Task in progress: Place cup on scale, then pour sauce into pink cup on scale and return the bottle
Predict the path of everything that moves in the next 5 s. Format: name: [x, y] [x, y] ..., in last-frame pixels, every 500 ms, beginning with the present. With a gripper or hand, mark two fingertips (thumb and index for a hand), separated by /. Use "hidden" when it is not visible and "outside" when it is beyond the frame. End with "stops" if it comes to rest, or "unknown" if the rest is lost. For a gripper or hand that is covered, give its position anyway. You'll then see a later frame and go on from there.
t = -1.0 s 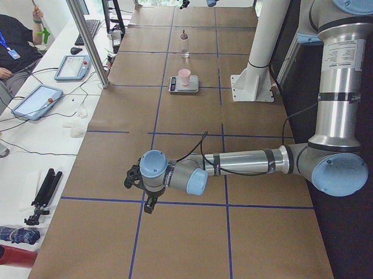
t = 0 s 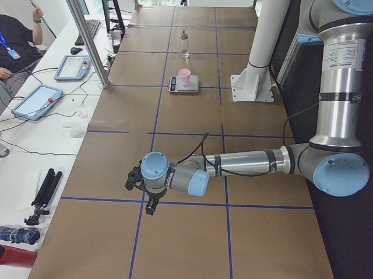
reacher stick with green handle: [41, 17] [41, 17] [41, 17] [40, 19] [39, 22] [36, 25] [33, 29] [31, 25] [30, 17] [28, 9] [31, 9]
left robot gripper: [149, 214]/[153, 210] [149, 215]/[153, 211] [149, 215]/[153, 211] [149, 212]/[154, 209] [150, 210]/[156, 208] [149, 214]/[155, 212] [149, 218]/[155, 215] [150, 221]/[156, 217] [152, 222]/[158, 218] stops
human hand on the right: [35, 9]/[38, 6] [35, 9]/[37, 7] [34, 9]/[37, 7] [31, 9]/[33, 7] [27, 9]/[28, 6] [26, 9]/[27, 6] [25, 9]/[26, 6] [27, 9]/[28, 6] [30, 9]/[31, 7] stops

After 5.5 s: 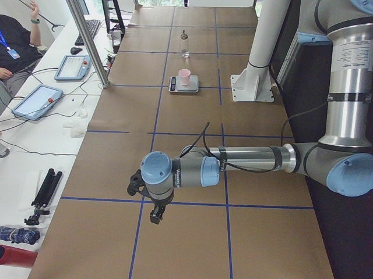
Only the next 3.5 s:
reacher stick with green handle: [34, 10] [37, 14] [40, 18] [41, 19] stops

